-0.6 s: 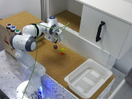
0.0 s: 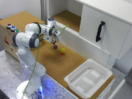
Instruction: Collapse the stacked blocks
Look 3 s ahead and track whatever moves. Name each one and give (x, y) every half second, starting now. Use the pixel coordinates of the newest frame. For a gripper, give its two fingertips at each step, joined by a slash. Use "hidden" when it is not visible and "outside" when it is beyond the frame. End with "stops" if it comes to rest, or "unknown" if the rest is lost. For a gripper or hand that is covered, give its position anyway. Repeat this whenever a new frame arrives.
yellow block: (63, 50) (63, 50) (63, 50) (63, 51) (64, 53) (65, 56) (65, 57)
gripper: (58, 42)/(53, 39) (58, 43)/(55, 41) (59, 43)/(58, 42) (62, 46)/(62, 46) (68, 51)/(68, 50) (68, 51)/(68, 51) (67, 52)/(66, 50)

